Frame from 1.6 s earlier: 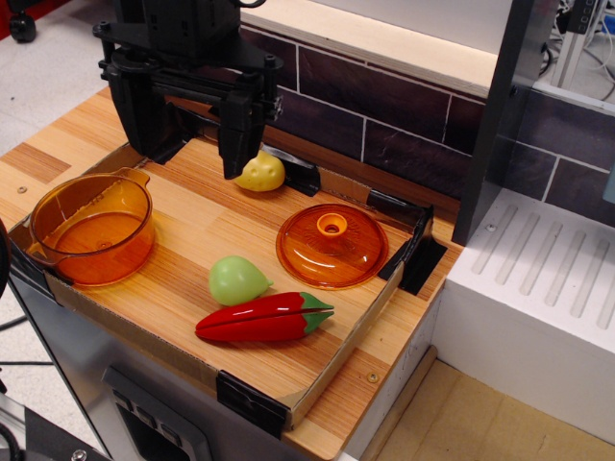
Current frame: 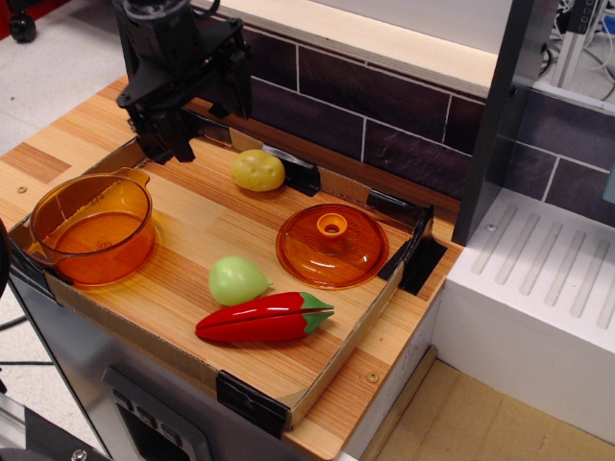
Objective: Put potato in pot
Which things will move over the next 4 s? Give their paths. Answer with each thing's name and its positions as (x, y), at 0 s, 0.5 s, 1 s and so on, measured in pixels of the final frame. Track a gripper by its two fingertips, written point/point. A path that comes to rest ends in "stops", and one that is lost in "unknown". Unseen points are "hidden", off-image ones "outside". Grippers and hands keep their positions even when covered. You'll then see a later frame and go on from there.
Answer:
yellow potato: (258, 171) (258, 171) (258, 171) (250, 182) (250, 192) (196, 175) (102, 138) (90, 179) (111, 214)
black robot gripper: (185, 160)/(243, 117) (208, 170)/(258, 128) (225, 189)/(273, 152) (232, 209)/(274, 179) (234, 221)/(273, 193) (177, 207)/(223, 177) (79, 174)/(137, 140) (61, 197)/(124, 169) (62, 212)/(134, 182)

